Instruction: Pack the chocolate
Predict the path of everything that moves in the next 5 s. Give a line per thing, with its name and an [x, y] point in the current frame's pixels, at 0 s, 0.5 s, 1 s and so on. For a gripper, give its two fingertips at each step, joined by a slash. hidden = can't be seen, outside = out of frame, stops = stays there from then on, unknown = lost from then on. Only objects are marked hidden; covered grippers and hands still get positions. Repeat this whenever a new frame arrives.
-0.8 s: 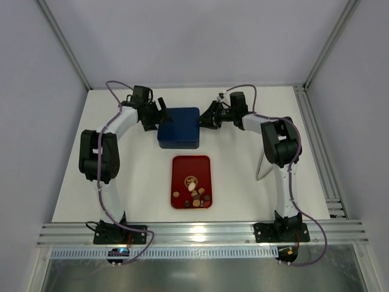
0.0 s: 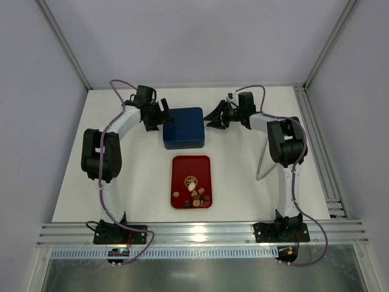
robot's left gripper: [160, 129]/[174, 122] [161, 130]/[175, 124] [161, 131]/[173, 125] [164, 131]/[173, 125] [159, 134]/[173, 126] [156, 124]/[169, 116] [160, 121]/[170, 114] [162, 119]/[170, 113] [162, 121]/[170, 115] [159, 125]/[170, 118] [148, 113]/[163, 105]
robot's right gripper: [203, 120]/[207, 125] [202, 123]/[207, 129] [198, 129]/[205, 133] [199, 129]/[203, 131] [196, 121]/[205, 124] [194, 114]/[204, 118] [195, 112]/[203, 116] [197, 112]/[202, 114] [198, 113]/[201, 115] [197, 113]/[203, 116] [206, 90]/[216, 93]

